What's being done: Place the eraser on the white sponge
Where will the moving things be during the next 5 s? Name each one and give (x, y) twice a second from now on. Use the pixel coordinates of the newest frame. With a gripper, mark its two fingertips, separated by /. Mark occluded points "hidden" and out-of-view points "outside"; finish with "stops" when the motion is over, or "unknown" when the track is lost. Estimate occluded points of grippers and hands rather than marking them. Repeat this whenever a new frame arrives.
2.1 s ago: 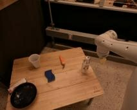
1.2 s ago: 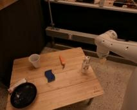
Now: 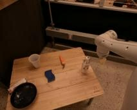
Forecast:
robot's right gripper: (101, 63)/(97, 53) (101, 63)/(97, 53) (101, 63)/(97, 53) (101, 63)/(98, 52) (102, 55)/(97, 44) (93, 57)/(86, 45) (92, 57)/(85, 45) (88, 58)/(81, 45) (76, 60)/(66, 47) (60, 58)/(49, 48) (53, 64)/(41, 54)

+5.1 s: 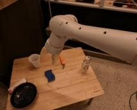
robot's right gripper: (53, 64)/(41, 54) (54, 63)/(42, 54) (47, 66)/(35, 57) (43, 69)/(30, 61) (35, 73)/(23, 66) (33, 74)/(22, 67) (35, 73)/(23, 67) (37, 71)/(26, 65) (28, 73)/(17, 68) (27, 76)/(16, 72) (29, 78)/(18, 74)

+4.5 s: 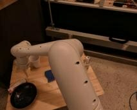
black bowl: (24, 95) (24, 95) (24, 95) (24, 96) (24, 96) (23, 96) (23, 97) (23, 97) (24, 99) stops
white and red wrapped bar: (18, 86) (18, 86) (18, 86) (18, 86) (18, 86) (17, 86) (17, 87) (17, 88) (15, 91) stops
robot's right gripper: (27, 76)/(16, 72) (29, 78)/(18, 74) (28, 81)/(17, 78) (29, 83)/(18, 80) (28, 83)/(18, 80) (27, 83)/(16, 80) (27, 85)/(17, 81) (23, 84)/(19, 83) (21, 86)/(20, 86) stops

